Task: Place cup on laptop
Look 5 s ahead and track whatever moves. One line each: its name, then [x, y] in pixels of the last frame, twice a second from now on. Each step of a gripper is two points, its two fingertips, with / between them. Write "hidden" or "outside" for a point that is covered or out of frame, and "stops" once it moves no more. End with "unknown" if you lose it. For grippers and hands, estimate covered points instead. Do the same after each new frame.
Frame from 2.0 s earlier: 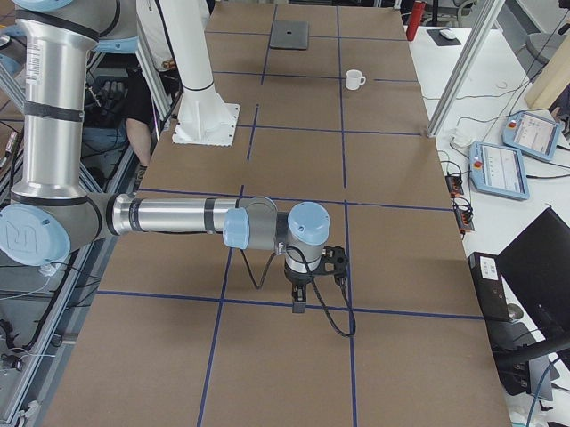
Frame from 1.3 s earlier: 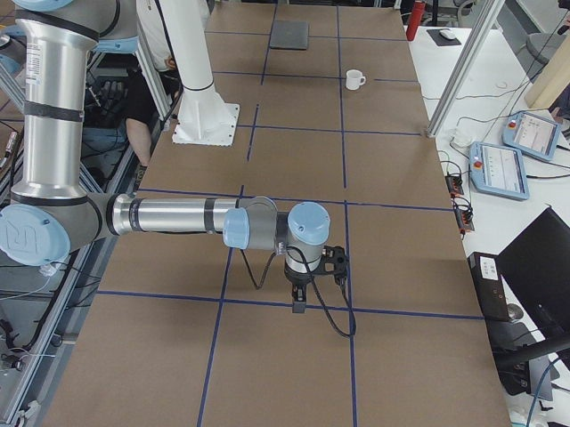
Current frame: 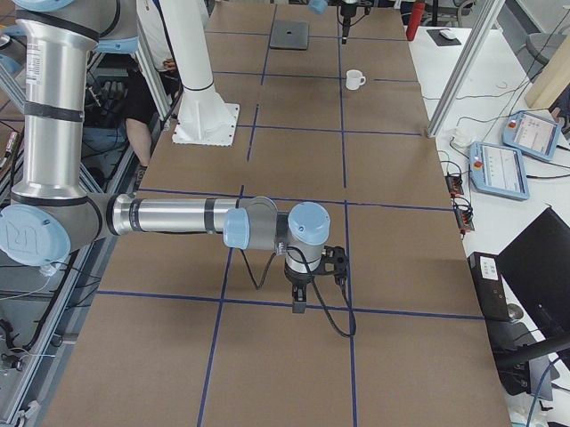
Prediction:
white mug: [354, 80] [354, 80] [354, 80] [354, 80] [353, 76] [349, 62] [333, 46] [310, 35] [292, 26] stops
right gripper: [344, 44]/[344, 41] [352, 60]/[352, 56] [361, 75]/[361, 71] [366, 86]/[366, 82] [362, 83]/[362, 80] [359, 68]/[359, 66] [342, 52]/[342, 50] [319, 41]/[319, 39] [301, 32]/[301, 30] stops

